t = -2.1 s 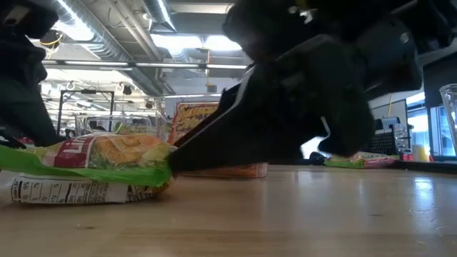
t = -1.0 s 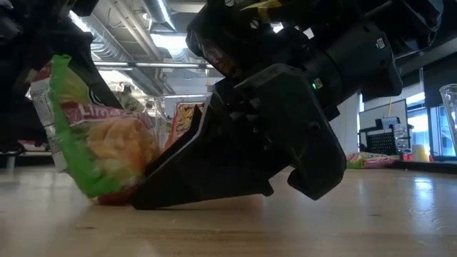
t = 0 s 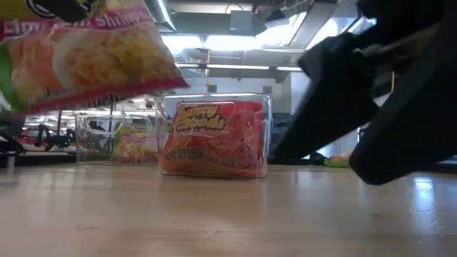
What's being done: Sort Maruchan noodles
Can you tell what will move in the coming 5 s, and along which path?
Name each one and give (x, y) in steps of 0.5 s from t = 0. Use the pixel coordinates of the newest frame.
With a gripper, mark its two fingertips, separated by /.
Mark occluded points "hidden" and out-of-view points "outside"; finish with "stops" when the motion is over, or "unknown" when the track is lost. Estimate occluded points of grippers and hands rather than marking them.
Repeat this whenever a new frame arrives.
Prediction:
green lime chili shrimp ramen packet: (83, 47) (121, 39) (136, 54) (133, 110) (132, 125) (132, 141) stops
robot's left gripper: (97, 54)/(92, 34) (124, 45)/(123, 36) (137, 51)/(137, 49) (134, 102)/(133, 102) (137, 134)/(136, 133) (133, 136)/(131, 136) (135, 124)/(134, 126) (142, 112)/(143, 113) (164, 69)/(165, 62) (163, 74)/(159, 59) (168, 62)/(162, 46)
robot's right gripper: (342, 131)/(277, 134) (395, 199)/(339, 180) (336, 106)/(304, 121) (312, 82)/(290, 109) (304, 64)/(287, 96) (303, 65)/(286, 96) (303, 65)/(286, 96) (307, 58)/(287, 94) (313, 58)/(312, 62) (328, 90)/(329, 89) (351, 119)/(351, 118)

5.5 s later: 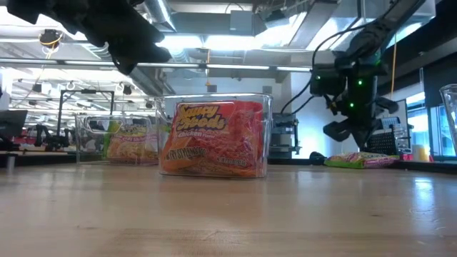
green lime chili shrimp ramen packet: (360, 160) (347, 160) (335, 160) (333, 162) (335, 164) (323, 168) (283, 180) (266, 186) (265, 185) stops
robot's left gripper: (169, 58)/(164, 42) (170, 59)/(165, 43) (170, 58)/(165, 43) (169, 58)/(164, 41) (149, 45)/(139, 18) (112, 75)/(95, 44) (103, 111)/(81, 77) (145, 144)/(139, 125) (186, 216)/(180, 205) (84, 218)/(10, 194) (154, 168)/(134, 157)
robot's right gripper: (361, 139)/(362, 139) (355, 152)/(356, 152) (344, 160)/(344, 160) (353, 158)/(353, 158) (353, 142)/(352, 142) (321, 158)/(321, 158) (279, 155)/(278, 156) (359, 76)/(357, 77) (364, 148)/(363, 148) (302, 83)/(302, 83) (308, 94)/(310, 107)

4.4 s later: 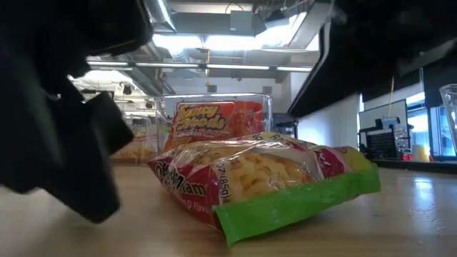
green lime chili shrimp ramen packet: (264, 181) (264, 181) (265, 183) (262, 176) (258, 168) (254, 159) (251, 156) (233, 137) (196, 80) (200, 93) (202, 111)
robot's left gripper: (111, 214)/(47, 182) (145, 173)/(118, 158) (179, 152)/(174, 144) (180, 193)/(178, 195) (188, 185)/(187, 186) (165, 124)/(157, 109) (147, 54)/(133, 21) (190, 80)/(193, 37) (190, 80)/(188, 22) (187, 85)/(184, 41) (185, 83)/(181, 64)
robot's right gripper: (293, 106)/(293, 105) (319, 89)/(321, 94) (289, 105)/(302, 155) (250, 103)/(270, 162) (236, 99)/(252, 144) (249, 100)/(251, 114) (249, 101)/(250, 105) (241, 76)/(241, 81) (205, 16)/(205, 22) (203, 16)/(203, 22) outside/(218, 18)

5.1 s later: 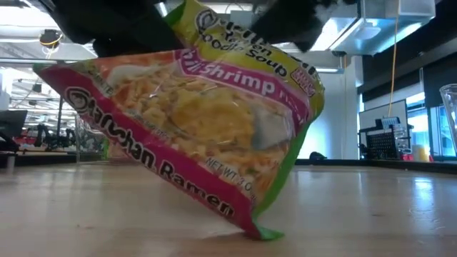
green lime chili shrimp ramen packet: (202, 114) (226, 30) (250, 1) (260, 11) (257, 29) (254, 48) (261, 63) (261, 66) (224, 62) (179, 56) (130, 47)
robot's left gripper: (185, 81)/(182, 63) (202, 15)/outside outside outside outside outside outside (278, 47)/(287, 26) (266, 68)/(271, 52) (259, 64)/(260, 56) (133, 46)/(127, 40)
robot's right gripper: outside/(237, 19) outside/(331, 46) outside outside outside/(290, 2) (286, 54)/(283, 65) (289, 71)/(286, 81) (287, 70)/(285, 81) (287, 69)/(285, 80) (285, 46)/(280, 71) outside

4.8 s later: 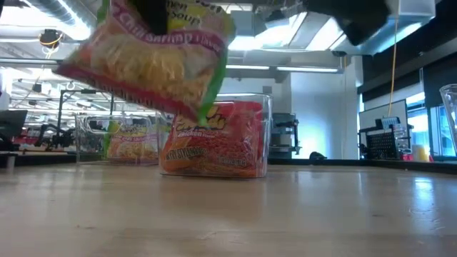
green lime chili shrimp ramen packet: (152, 53) (96, 39) (104, 66) (111, 93) (118, 120) (117, 136) stops
robot's left gripper: (174, 46)/(169, 37) (113, 34)/(108, 29) (121, 47)/(121, 47) (134, 91)/(134, 92) (125, 121)/(126, 121) (126, 131)/(127, 132) (137, 111)/(140, 112) (156, 73)/(156, 72) (146, 49)/(146, 49) (130, 48)/(130, 48) (119, 51)/(119, 51)
robot's right gripper: outside outside/(314, 11) outside/(297, 32) outside/(297, 35) (328, 34)/(296, 70) (320, 43)/(291, 76) (312, 29)/(287, 69) outside/(308, 5) outside/(326, 0) (334, 31)/(334, 31) (352, 32)/(352, 32)

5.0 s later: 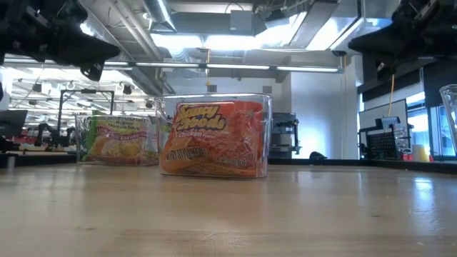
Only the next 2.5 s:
robot's left gripper: (119, 51)/(119, 51) (113, 55)/(113, 55) (114, 65)/(114, 64) stops
robot's right gripper: (352, 32)/(352, 32) (357, 56)/(357, 56) stops

